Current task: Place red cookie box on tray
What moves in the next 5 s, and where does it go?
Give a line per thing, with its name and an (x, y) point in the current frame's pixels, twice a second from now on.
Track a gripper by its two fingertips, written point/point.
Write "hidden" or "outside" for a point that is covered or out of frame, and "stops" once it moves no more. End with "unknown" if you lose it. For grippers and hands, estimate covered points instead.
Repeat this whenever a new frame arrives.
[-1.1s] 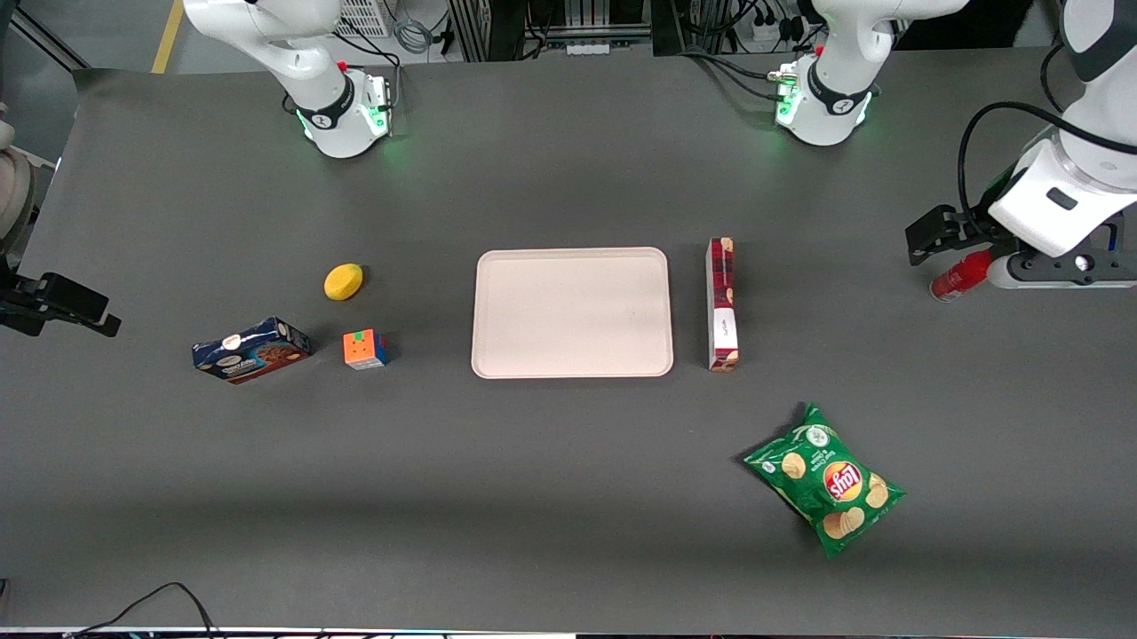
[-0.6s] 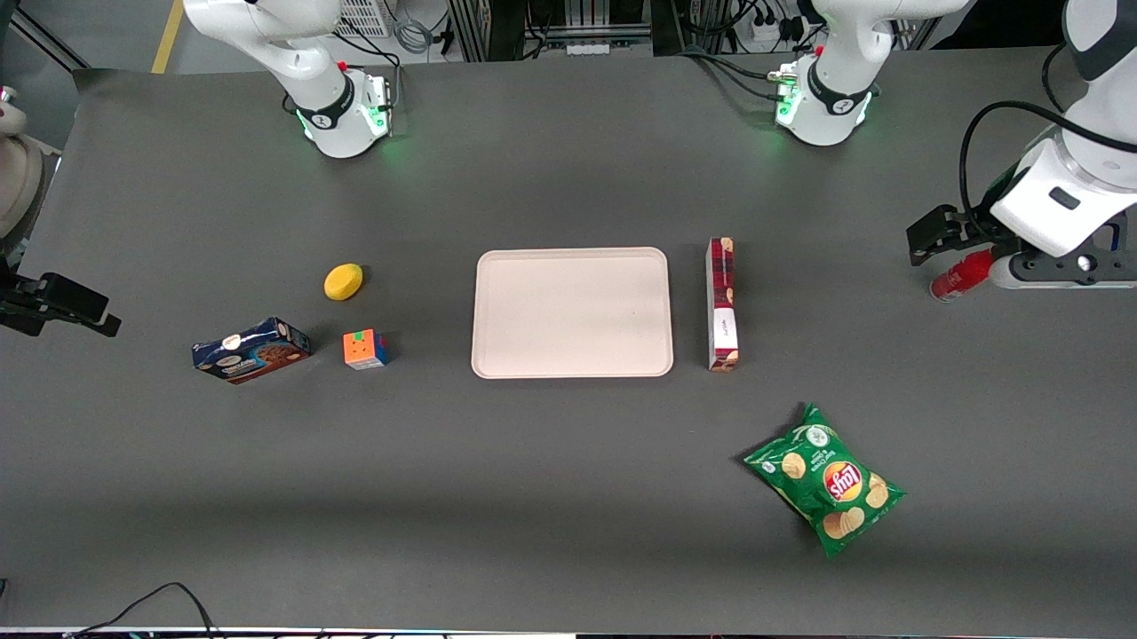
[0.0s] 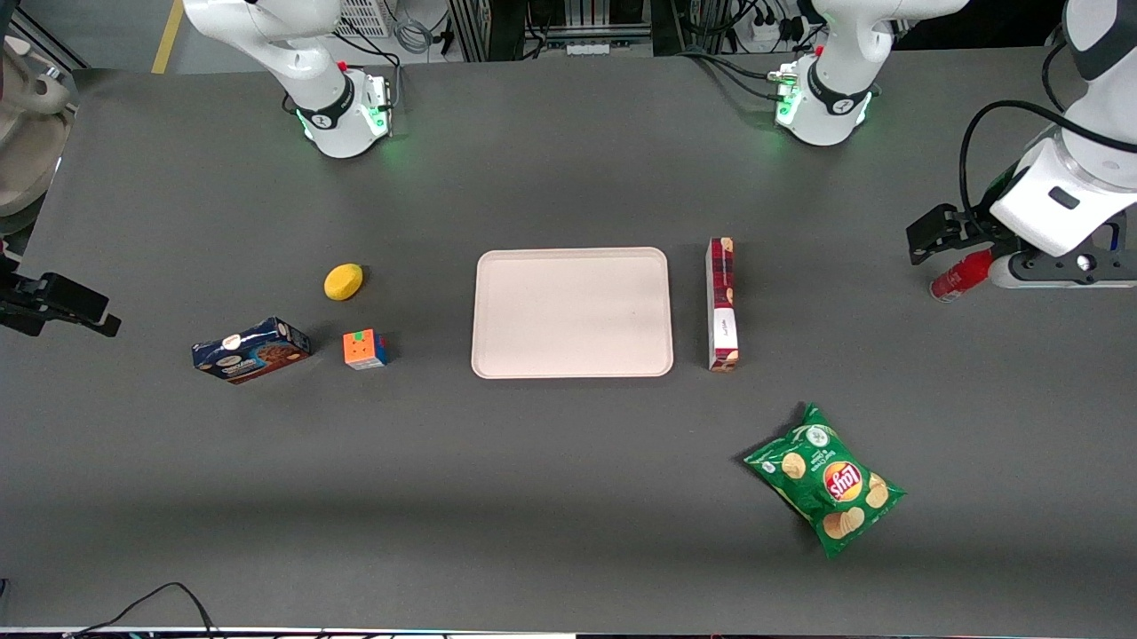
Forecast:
red cookie box: (721, 304) (721, 304) (721, 304) (721, 304) (721, 304) (721, 304) (721, 304) (721, 304) (721, 304) (730, 309) (754, 305)
gripper: (914, 257)/(989, 256) (909, 248)/(984, 247) (857, 235)/(928, 234) (784, 252)/(845, 249) (736, 260)/(789, 260) (706, 273)/(755, 274) (696, 287)/(742, 291) (694, 288)/(740, 293) (702, 290)/(729, 293) (716, 299)/(726, 300) (748, 292)/(759, 292)

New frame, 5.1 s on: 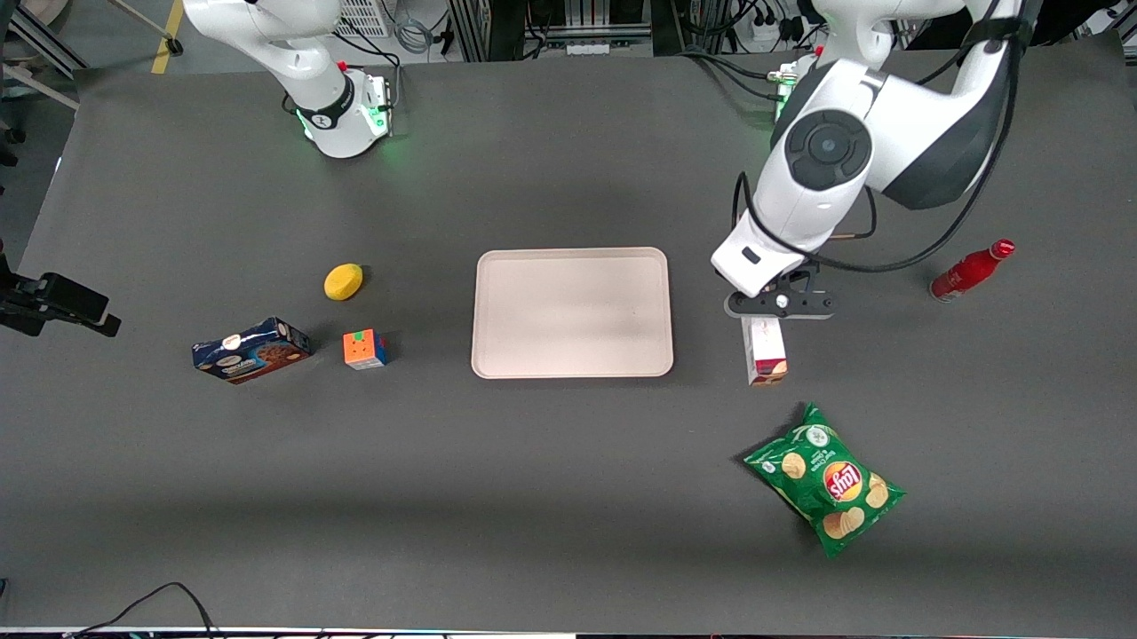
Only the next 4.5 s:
red cookie box: (760, 304) (695, 276) (637, 273) (637, 284) (640, 295) (643, 307) stops
gripper: (748, 286)/(760, 286) (685, 262)/(696, 261) (626, 259)/(636, 259) (635, 290)/(645, 291) (637, 295)/(646, 295) (629, 295)/(653, 295) (617, 296)/(663, 295) (642, 309)/(695, 308) (799, 277)/(869, 286) (915, 277)/(988, 282)

